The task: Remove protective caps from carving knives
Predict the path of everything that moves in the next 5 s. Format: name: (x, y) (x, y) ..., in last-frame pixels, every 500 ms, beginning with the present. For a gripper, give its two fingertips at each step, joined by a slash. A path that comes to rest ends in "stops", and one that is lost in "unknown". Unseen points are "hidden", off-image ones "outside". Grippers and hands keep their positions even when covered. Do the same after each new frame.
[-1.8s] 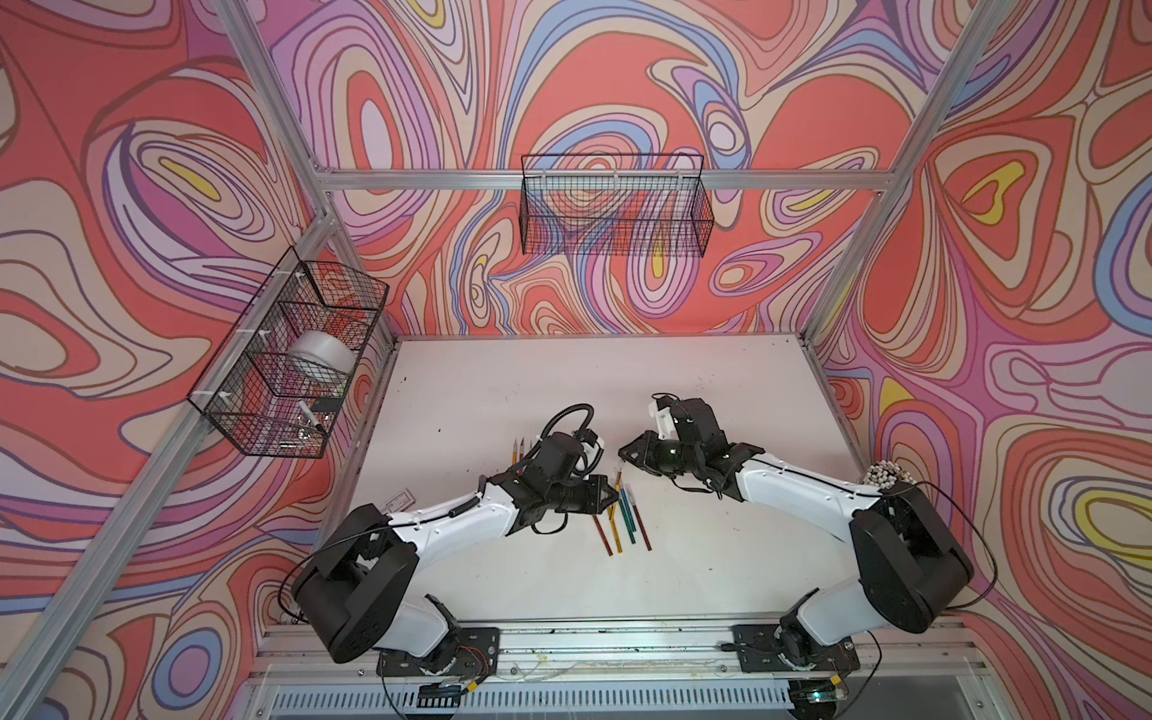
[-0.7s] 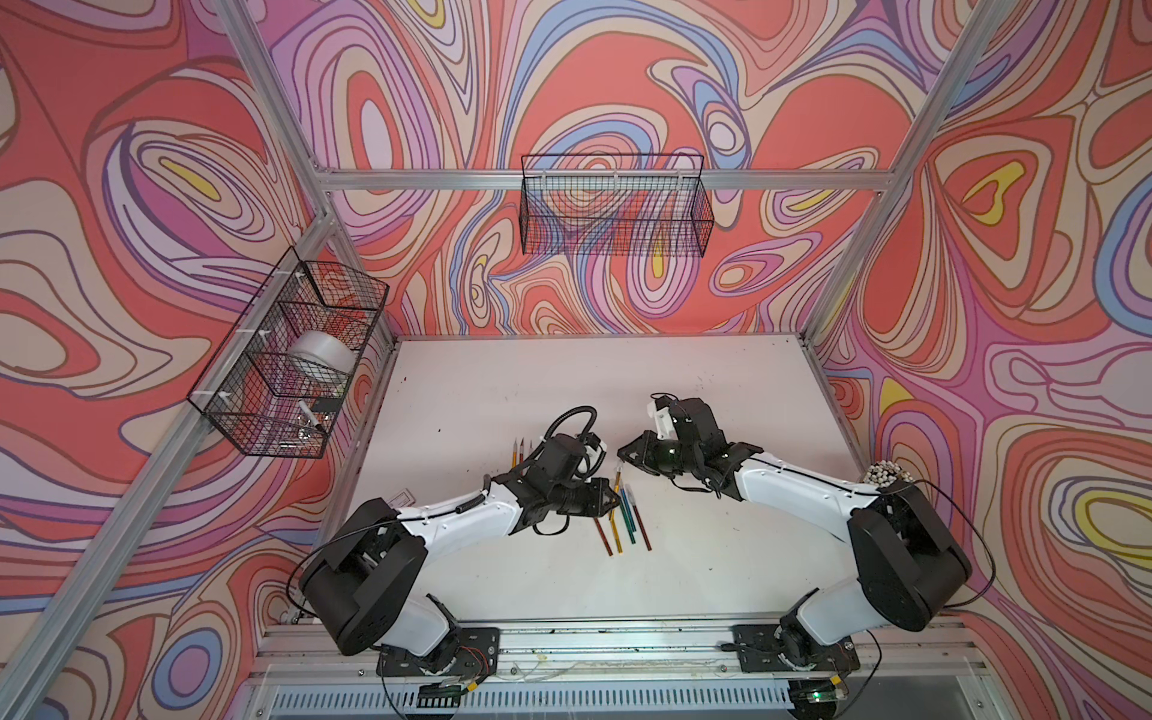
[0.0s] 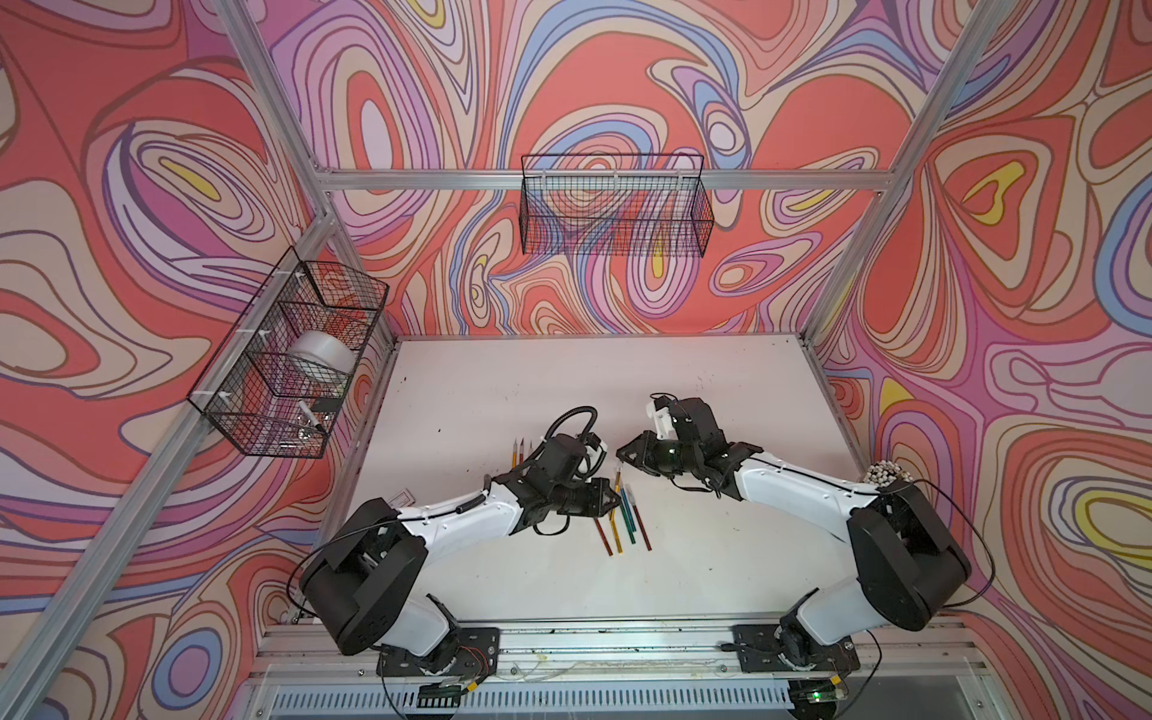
clear protective cap: (621, 461) (621, 461) (623, 459) (629, 453) (638, 441) (647, 424) (671, 439) hidden hidden hidden hidden
robot's right gripper: (617, 453)/(622, 456) (618, 453)/(622, 455) (621, 451)/(625, 453) (628, 445)/(632, 447) (633, 442)/(637, 445) (647, 414)/(650, 417) (669, 429)/(674, 431) (691, 451)/(697, 452) (698, 459)/(703, 460) stops

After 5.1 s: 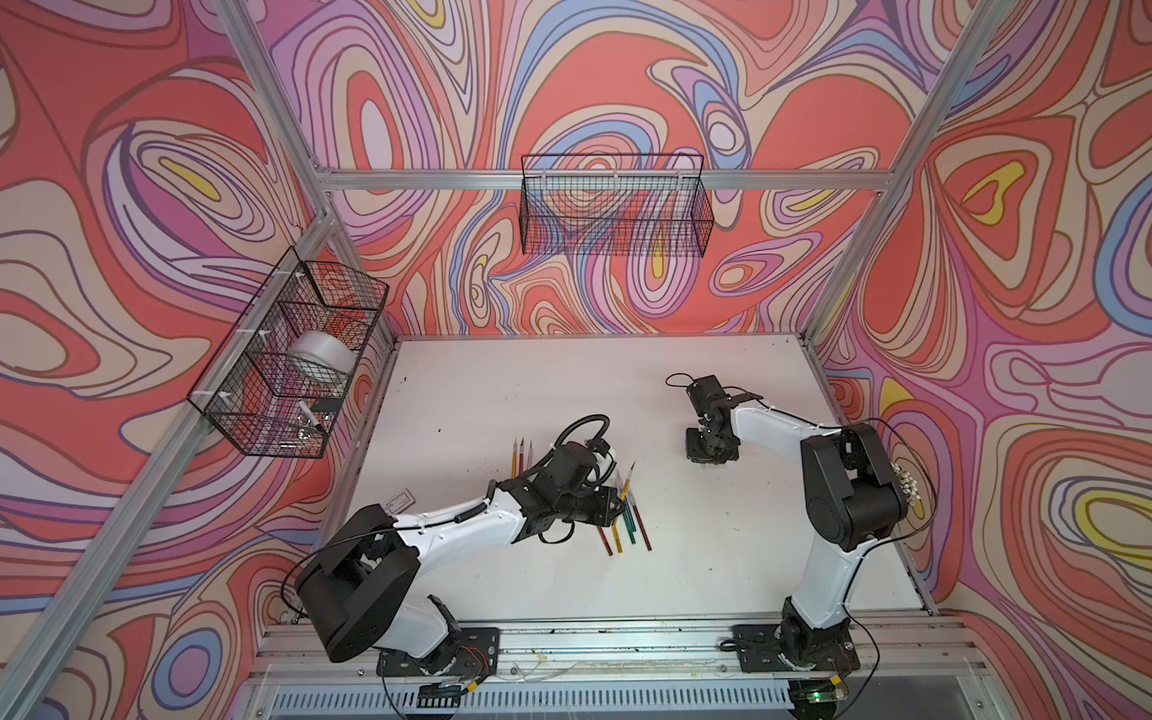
robot's left gripper: (623, 508)/(624, 508) (621, 508)/(622, 508) (592, 495)/(594, 495) (552, 486)/(554, 487) (543, 483)/(545, 483) (542, 476)/(544, 476) stops
robot's right gripper: (699, 458)/(708, 458) (700, 455)/(708, 455) (682, 442)/(698, 445) (651, 443)/(677, 450) (651, 441)/(675, 449) (652, 443)/(675, 452) (649, 445)/(671, 453) (642, 449)/(664, 455) stops

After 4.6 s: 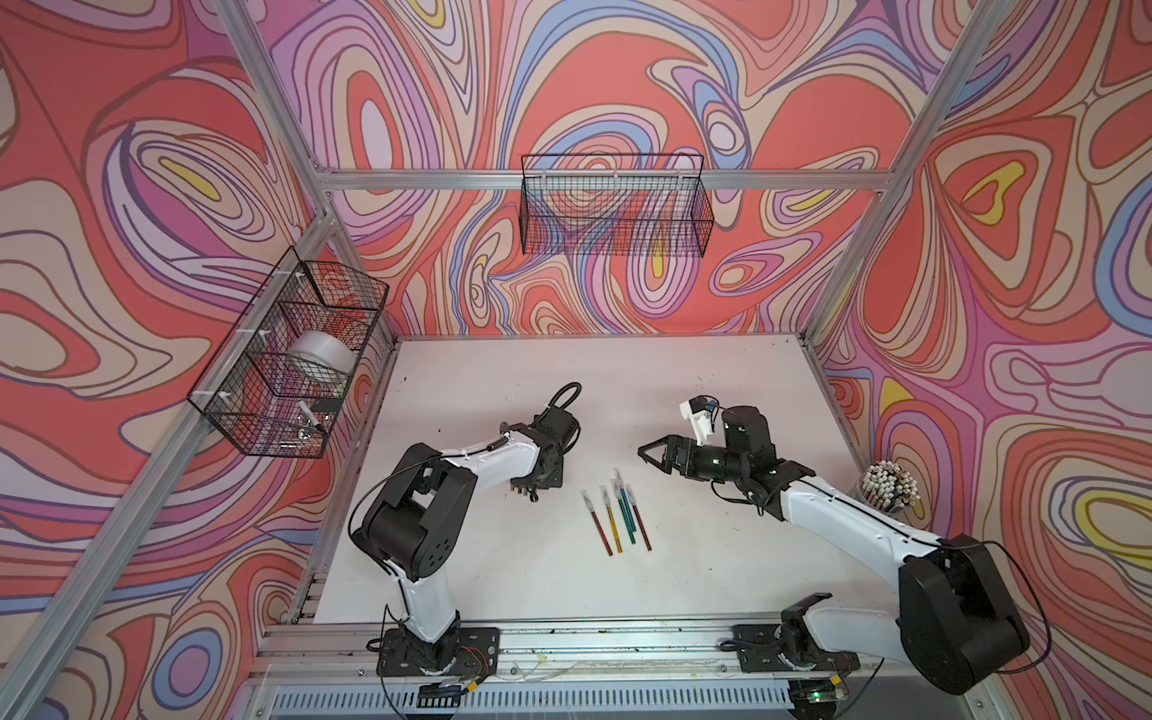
robot's left gripper: (535, 478)/(539, 478) (535, 478)/(539, 478) (533, 478)/(540, 478) (538, 477)/(543, 477) (534, 476)/(544, 478) (538, 480)/(545, 481) (541, 486)/(550, 486) (558, 513)/(572, 511) (570, 534)/(583, 531) (576, 537)/(588, 535) (584, 536)/(597, 534)
robot's right gripper: (639, 451)/(662, 458) (639, 452)/(662, 458) (639, 453)/(662, 459) (639, 453)/(662, 460) (638, 455)/(663, 462) (621, 463)/(644, 469) (618, 465)/(643, 470) (625, 473)/(651, 474) (632, 480)/(659, 480) stops

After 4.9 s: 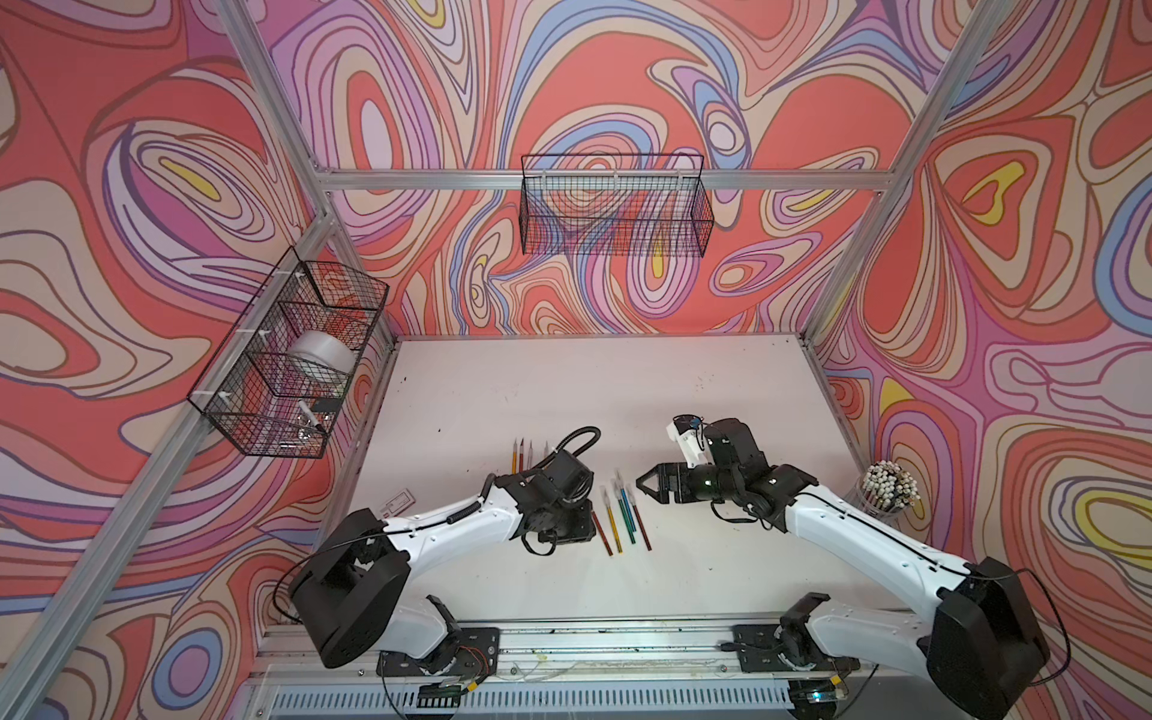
red carving knife: (598, 526) (598, 526) (598, 526) (592, 529) (576, 535) (572, 535) (574, 536) (594, 529) (610, 523) (625, 516) (628, 514)
robot's left gripper: (583, 534)/(595, 533) (590, 533)/(603, 532) (594, 535)/(606, 534) (588, 538)/(596, 538) (573, 541)/(576, 541) (562, 547)/(568, 547) (567, 548)/(568, 548) (602, 535)/(603, 535) (622, 532)/(623, 532) stops
robot's right gripper: (637, 483)/(665, 481) (639, 484)/(668, 482) (642, 485)/(671, 483) (644, 486)/(673, 484) (644, 486)/(673, 483) (644, 486)/(673, 484) (644, 482)/(673, 485) (637, 472)/(658, 482) (633, 473)/(646, 480) stops

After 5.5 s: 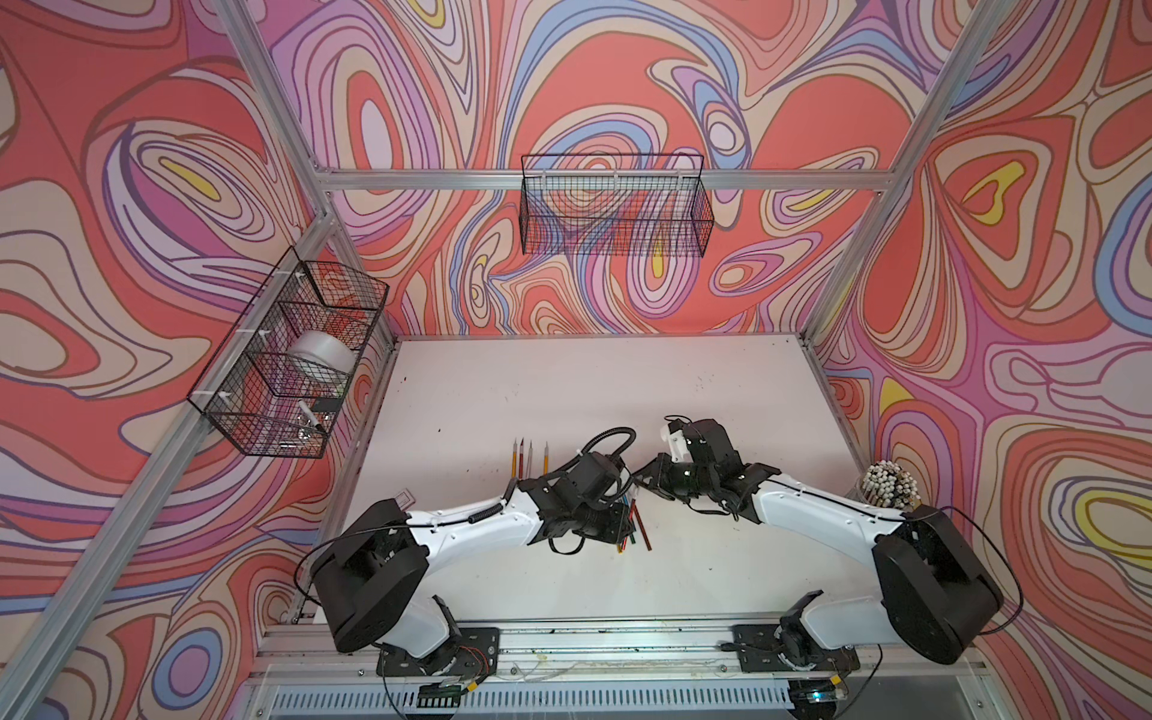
clear protective cap: (635, 482) (635, 482) (635, 482) (635, 479) (654, 450) hidden hidden hidden hidden (695, 466) hidden
robot's left gripper: (627, 530)/(632, 531) (631, 528)/(635, 529) (630, 529)/(632, 529) (632, 526)/(633, 526) (634, 536)/(635, 536) (630, 530)/(632, 530) (629, 523)/(630, 523) (628, 520)/(630, 521) (628, 521)/(630, 521) (625, 523)/(626, 523) (610, 516)/(612, 516)
robot's right gripper: (632, 478)/(636, 480) (632, 476)/(635, 478) (634, 475)/(637, 478) (636, 472)/(640, 474) (655, 443)/(659, 446) (673, 442)/(678, 444) (693, 460)/(699, 461) stops

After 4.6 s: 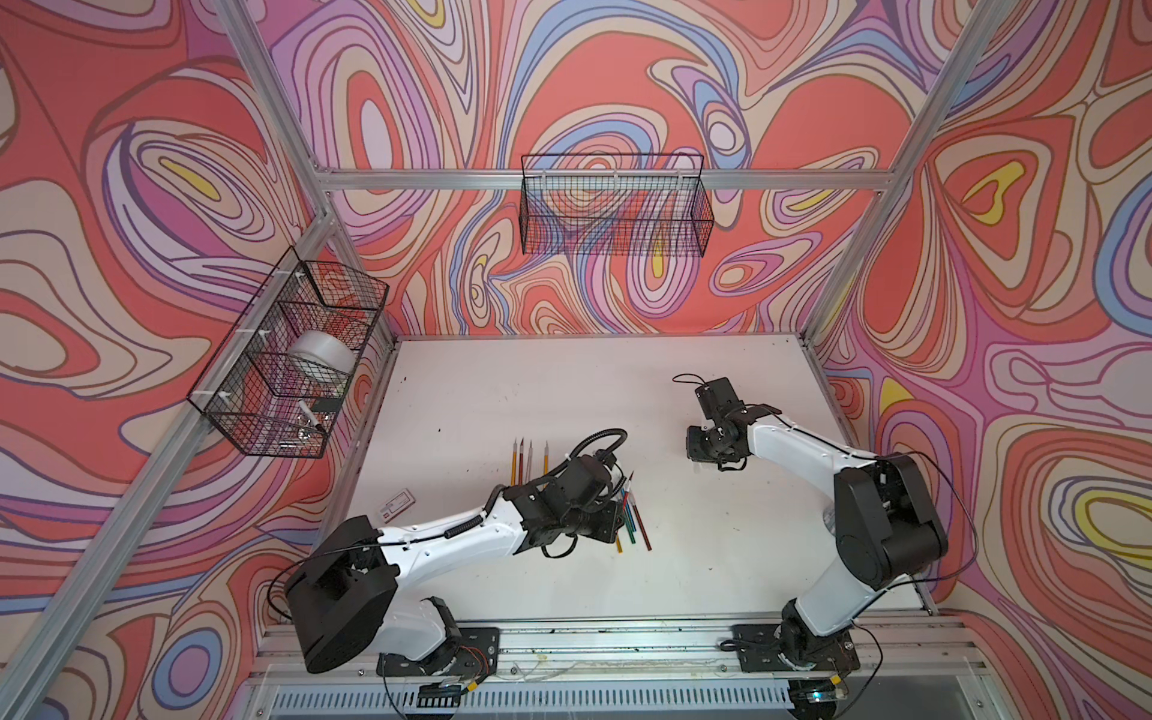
red carving knife: (617, 506) (608, 506) hidden hidden hidden (556, 472) (556, 472) hidden hidden hidden (556, 472)
robot's left gripper: (621, 521)/(623, 522) (603, 510)/(604, 510) (571, 491)/(573, 491) (564, 480)/(566, 480) (555, 480)/(557, 480) (553, 482)/(554, 482) (552, 482)/(557, 482) (550, 481)/(558, 482) (552, 475)/(560, 474) (561, 512)/(570, 511) (589, 527)/(598, 525)
robot's right gripper: (694, 452)/(704, 453) (686, 456)/(702, 458) (665, 460)/(680, 462) (657, 460)/(683, 465) (657, 462)/(683, 466) (657, 460)/(683, 465) (657, 461)/(683, 466) (657, 463)/(683, 468) (657, 463)/(683, 468) (660, 468)/(688, 474) (664, 473)/(694, 478)

